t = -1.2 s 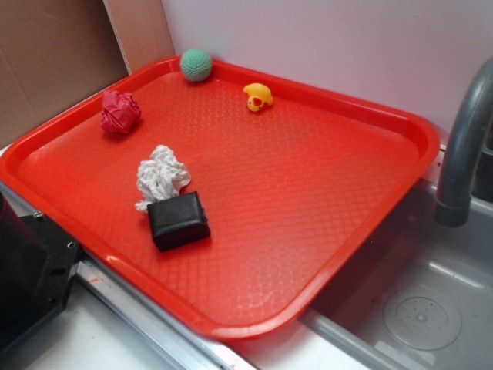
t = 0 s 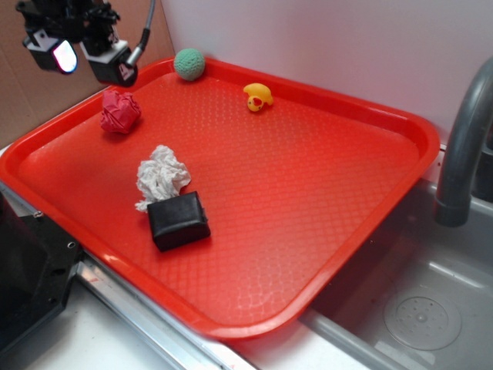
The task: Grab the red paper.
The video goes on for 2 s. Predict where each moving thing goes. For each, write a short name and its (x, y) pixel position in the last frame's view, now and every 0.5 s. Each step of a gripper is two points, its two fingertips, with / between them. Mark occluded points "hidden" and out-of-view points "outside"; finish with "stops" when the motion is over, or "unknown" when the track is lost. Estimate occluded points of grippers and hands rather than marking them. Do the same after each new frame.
crumpled red paper: (120, 112) (118, 109) (108, 97) (98, 85) (92, 77)
black robot gripper: (65, 71)/(116, 82) (61, 102)/(106, 114) (67, 95)/(109, 106) (74, 88)/(113, 98) (78, 84)/(116, 93)

